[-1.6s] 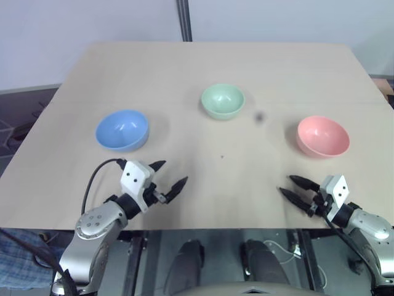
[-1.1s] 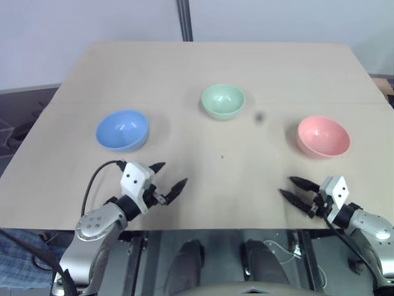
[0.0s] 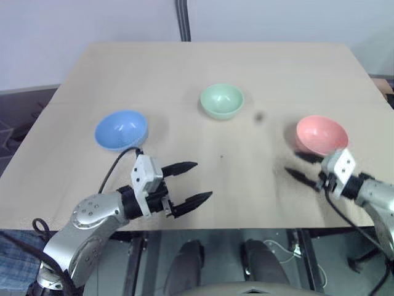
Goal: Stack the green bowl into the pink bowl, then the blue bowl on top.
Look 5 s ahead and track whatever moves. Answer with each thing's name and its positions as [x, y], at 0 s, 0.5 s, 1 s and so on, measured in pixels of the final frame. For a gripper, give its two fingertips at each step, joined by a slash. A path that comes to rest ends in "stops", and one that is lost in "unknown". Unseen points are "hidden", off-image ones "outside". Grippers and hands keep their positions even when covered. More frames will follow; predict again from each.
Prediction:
pink bowl: [323, 137] [327, 138] [330, 139] [299, 142] [261, 146] [223, 149] stops
green bowl: [223, 102] [223, 102] [223, 102] [223, 102] [223, 102] [223, 102] [223, 102] [223, 101] [225, 96] [228, 87] [227, 92]
left gripper: [198, 163]/[213, 192] [200, 164]/[215, 193] [202, 165]/[216, 194] [199, 163]/[214, 191] [196, 161]/[212, 187] [193, 159]/[209, 184] [169, 135]/[190, 152] [154, 129]/[178, 143] [155, 129]/[179, 143] [160, 130]/[183, 145] [174, 132]/[194, 152]
right gripper: [294, 153]/[284, 167] [303, 150]/[294, 160] [313, 147]/[304, 152] [288, 146]/[282, 159] [260, 145]/[255, 168] [231, 144]/[228, 176] [230, 103]/[219, 128] [217, 100]/[209, 117] [214, 106]/[211, 111] [216, 104]/[213, 109] [219, 114]/[217, 124]

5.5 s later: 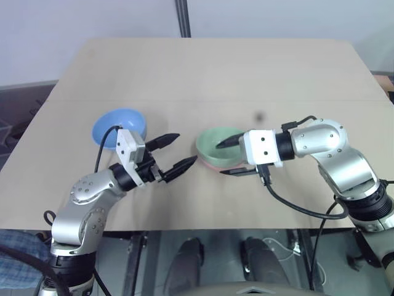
blue bowl: [122, 130] [121, 130] [119, 129] [110, 122] [110, 122] [110, 123] [103, 123] [119, 124] [162, 125] [204, 126] [227, 136]
left gripper: [180, 134]/[198, 156] [174, 135]/[192, 155] [151, 130]/[172, 147] [138, 135]/[159, 151] [140, 128]/[162, 146] [118, 129]/[140, 143] [115, 133]/[128, 140] [130, 137]/[138, 142] [170, 137]/[173, 146] [209, 137]/[208, 150] [214, 124]/[214, 148]
right gripper: [215, 147]/[219, 172] [248, 121]/[242, 146] [282, 130]/[275, 149] [286, 119]/[279, 141] [287, 103]/[280, 127] [287, 103]/[280, 128] [288, 103]/[280, 128] [288, 104]/[281, 128] [288, 104]/[280, 128] [288, 104]/[280, 128] [289, 107]/[282, 131]

